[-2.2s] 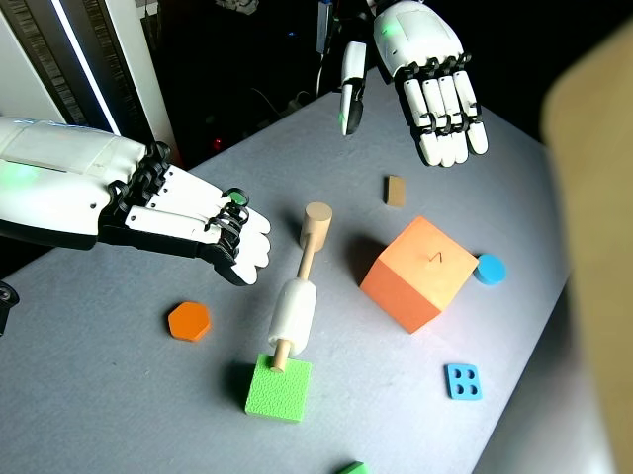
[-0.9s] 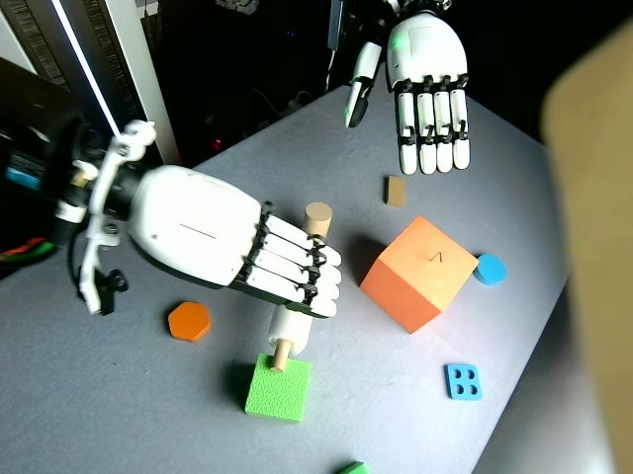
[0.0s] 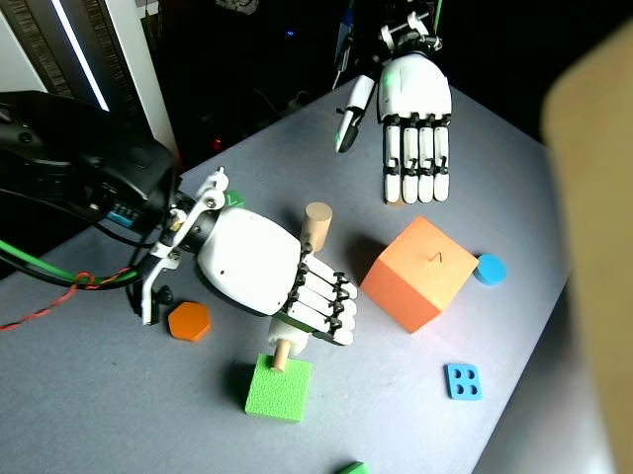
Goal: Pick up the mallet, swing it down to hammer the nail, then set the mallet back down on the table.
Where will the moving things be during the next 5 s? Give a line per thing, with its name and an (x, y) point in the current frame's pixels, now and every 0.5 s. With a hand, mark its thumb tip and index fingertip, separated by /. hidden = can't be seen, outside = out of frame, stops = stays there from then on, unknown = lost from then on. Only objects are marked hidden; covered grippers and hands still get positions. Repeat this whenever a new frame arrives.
wooden mallet with white grip: (300, 287) (300, 287) (300, 287) (298, 286) (296, 286) (289, 279) (271, 276) (264, 285) (305, 287) (364, 267) (384, 268)
left robot hand: (302, 272)/(355, 290) (307, 275)/(359, 301) (310, 278)/(362, 305) (312, 279)/(352, 304) (310, 279)/(335, 297) (304, 270)/(321, 285) (289, 264)/(303, 281) (278, 270)/(299, 302) (312, 273)/(344, 318) (372, 257)/(401, 290) (390, 258)/(418, 288)
right robot hand: (339, 150)/(393, 201) (343, 166)/(400, 216) (346, 176)/(403, 224) (347, 182)/(404, 230) stops

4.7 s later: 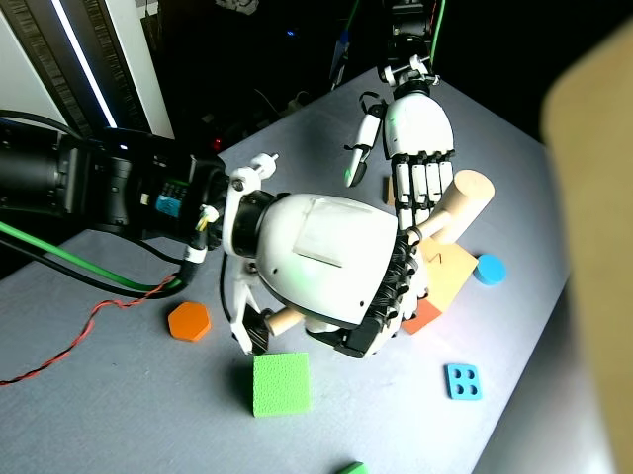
wooden mallet with white grip: (378, 258) (388, 275) (375, 282) (354, 278) (319, 259) (282, 272) (289, 266) (296, 264) (288, 274) (283, 277) (283, 277)
thin metal nail: (437, 257) hidden hidden hidden (423, 259) stops
left robot hand: (384, 250)/(412, 280) (394, 264)/(421, 292) (383, 269)/(406, 293) (364, 266)/(388, 288) (333, 249)/(368, 276) (299, 257)/(325, 280) (302, 254)/(321, 276) (306, 254)/(336, 284) (308, 255)/(345, 290) (310, 252)/(364, 275) (270, 245)/(319, 263)
right robot hand: (349, 186)/(405, 232) (350, 186)/(405, 232) (348, 185)/(405, 232) (346, 185)/(405, 232) (347, 185)/(405, 232) (346, 186)/(405, 234) (346, 186)/(405, 235) (348, 179)/(412, 229) (350, 169)/(417, 222) (350, 158)/(419, 211) (344, 154)/(411, 208)

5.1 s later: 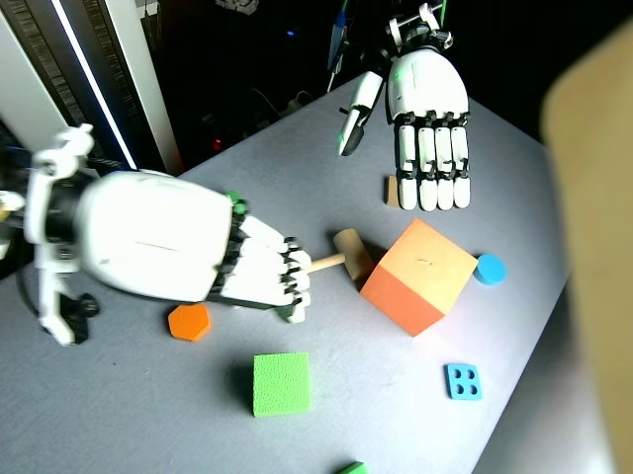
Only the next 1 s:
left robot hand: (260, 244)/(307, 261) (246, 246)/(288, 260) (232, 248)/(270, 260)
right robot hand: (342, 154)/(408, 208) (330, 155)/(395, 200) (317, 157)/(381, 192)

